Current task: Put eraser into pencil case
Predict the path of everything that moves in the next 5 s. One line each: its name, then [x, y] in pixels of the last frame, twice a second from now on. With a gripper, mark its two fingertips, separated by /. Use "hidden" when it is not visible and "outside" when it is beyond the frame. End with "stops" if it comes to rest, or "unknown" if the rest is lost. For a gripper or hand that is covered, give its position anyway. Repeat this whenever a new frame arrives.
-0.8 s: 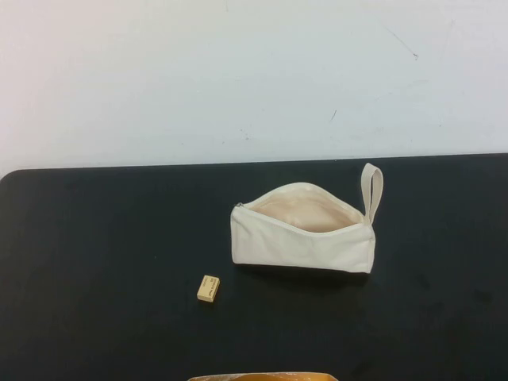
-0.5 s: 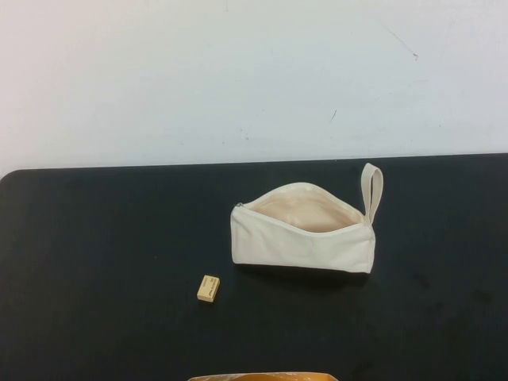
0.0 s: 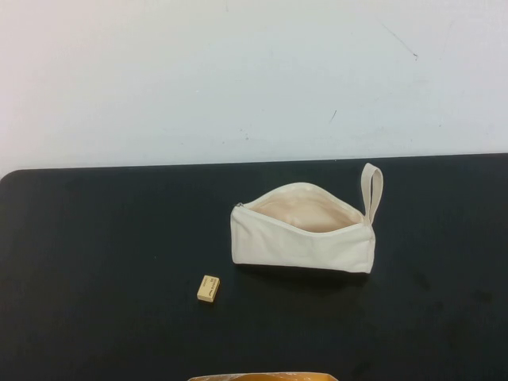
robot's left gripper: outside outside outside outside outside [31, 302]/[31, 302] [133, 259]/[133, 259] [191, 280]/[195, 282] [196, 282]/[221, 294] [203, 295]/[214, 300] [216, 237]/[228, 243]

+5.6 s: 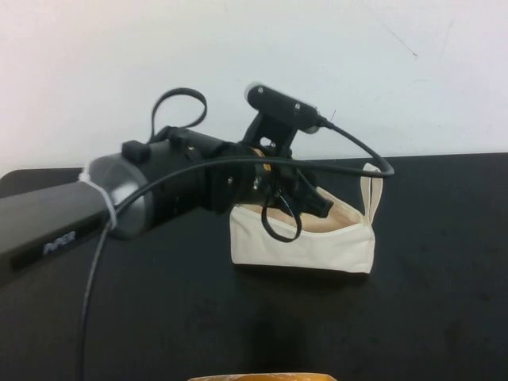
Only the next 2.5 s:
robot's left gripper: [292, 181]/[314, 192] [264, 155]/[267, 156] [163, 262]/[164, 262] [82, 335]/[83, 336] outside [25, 353]/[26, 353]

